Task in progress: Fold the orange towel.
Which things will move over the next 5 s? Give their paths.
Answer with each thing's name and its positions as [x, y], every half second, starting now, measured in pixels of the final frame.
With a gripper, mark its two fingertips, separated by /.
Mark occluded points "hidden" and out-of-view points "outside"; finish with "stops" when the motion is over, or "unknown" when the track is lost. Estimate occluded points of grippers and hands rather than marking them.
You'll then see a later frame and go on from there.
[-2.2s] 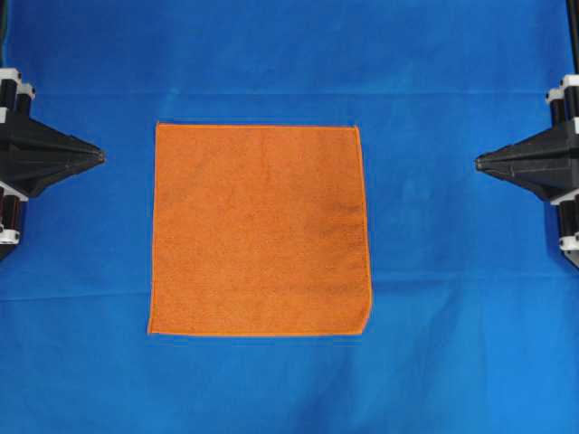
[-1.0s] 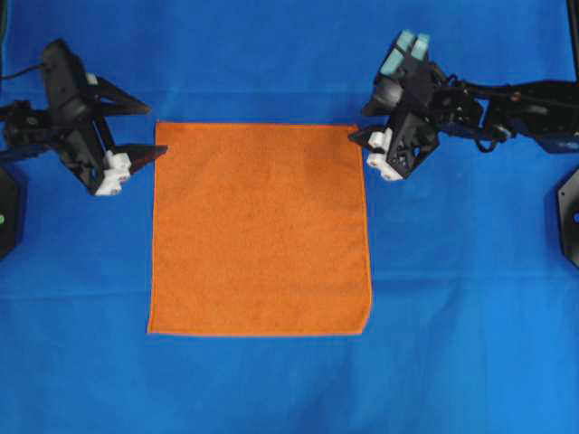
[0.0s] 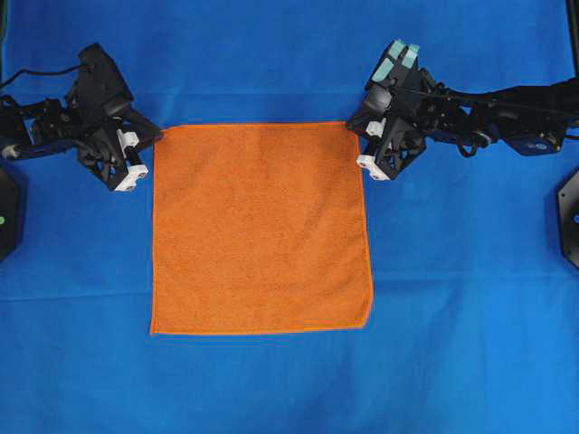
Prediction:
orange towel: [261, 229] [262, 228] [259, 231] [259, 256] [259, 274] [259, 279] [259, 280] [259, 281] [259, 280] [259, 279] [260, 274]
robot's left gripper: [161, 132]/[163, 135] [170, 119]/[172, 123] [148, 135]/[150, 139] [147, 210]/[147, 215] [147, 286]/[146, 291] [148, 308]/[147, 313] [160, 294]/[150, 337] [173, 226]/[169, 279] [167, 212]/[166, 262] [165, 212]/[166, 255] [161, 229]/[161, 233]
robot's right gripper: [349, 138]/[356, 125] [353, 136]/[360, 122] [352, 137]/[359, 122] [350, 203]/[353, 186] [360, 287]/[361, 270] [359, 311]/[360, 292] [356, 340]/[356, 283] [351, 276]/[359, 227] [353, 260]/[363, 213] [356, 258]/[365, 218] [362, 253]/[365, 236]

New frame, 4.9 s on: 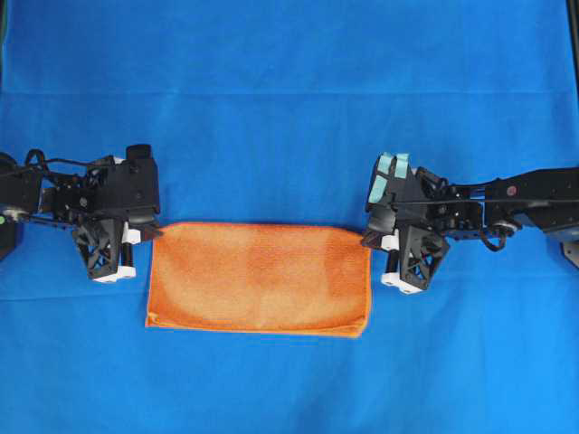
orange towel: [260, 278] [261, 257] [263, 236] [274, 209] [289, 181] [303, 169] [348, 176] [376, 184] [341, 194] [335, 195] [329, 196]
robot's left gripper: [161, 229]/[161, 233] [161, 227]/[161, 232] [149, 215]/[149, 220] [164, 228]/[163, 233] [242, 270]/[240, 275] [286, 282]/[285, 287] [366, 292]/[365, 297] [386, 298]/[385, 304] [301, 291]/[300, 296] [300, 291]/[298, 299] [300, 271]/[291, 324]
robot's right gripper: [362, 253]/[366, 236] [359, 251]/[362, 233] [369, 246]/[371, 226] [366, 183]/[370, 164] [338, 85]/[346, 67] [311, 50]/[319, 32] [360, 56]/[368, 38] [376, 69]/[384, 51] [318, 82]/[324, 64] [315, 87]/[321, 69] [306, 109]/[318, 61]

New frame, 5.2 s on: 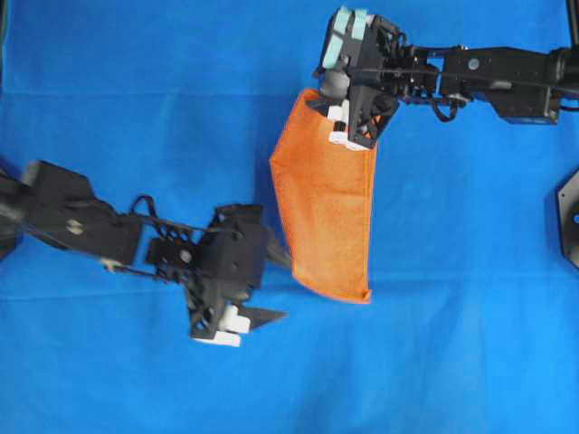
orange towel: [327, 196] [323, 196] [320, 196] [318, 196] [318, 196] [318, 196] [316, 192] [315, 187] [313, 195] [311, 210] [310, 226]
robot's left gripper: [294, 265]/[285, 317] [230, 239]/[220, 292] [192, 164]/[191, 217] [187, 150]/[189, 202] [245, 96]/[258, 140] [267, 76]/[284, 113] [282, 96]/[284, 100] [281, 97]/[283, 101] [277, 82]/[279, 86] [266, 116]/[267, 120] [259, 200]/[259, 205]
robot's right gripper: [303, 115]/[314, 65] [343, 137]/[353, 84] [410, 173]/[420, 122] [415, 175]/[426, 125] [372, 122]/[393, 82] [354, 128]/[375, 92] [361, 121]/[369, 107] [359, 120]/[366, 106] [361, 103]/[369, 88] [358, 126]/[364, 110] [360, 208]/[363, 190]

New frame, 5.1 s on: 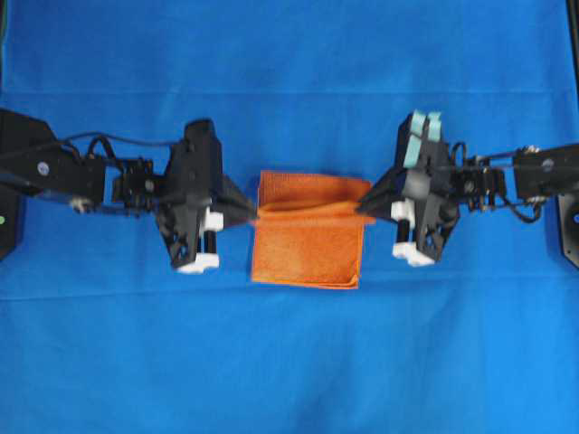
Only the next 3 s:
robot's left gripper: [257, 214]/[257, 218] [254, 252]/[254, 256] [255, 230]/[252, 280] [205, 205]/[198, 259] [115, 179]/[104, 235] [94, 182]/[83, 236] [94, 182]/[83, 236]
robot's right gripper: [361, 219]/[363, 201] [353, 252]/[356, 234] [347, 281]/[351, 231] [381, 262]/[380, 204] [467, 218]/[467, 157] [482, 218]/[482, 161] [482, 218]/[482, 161]

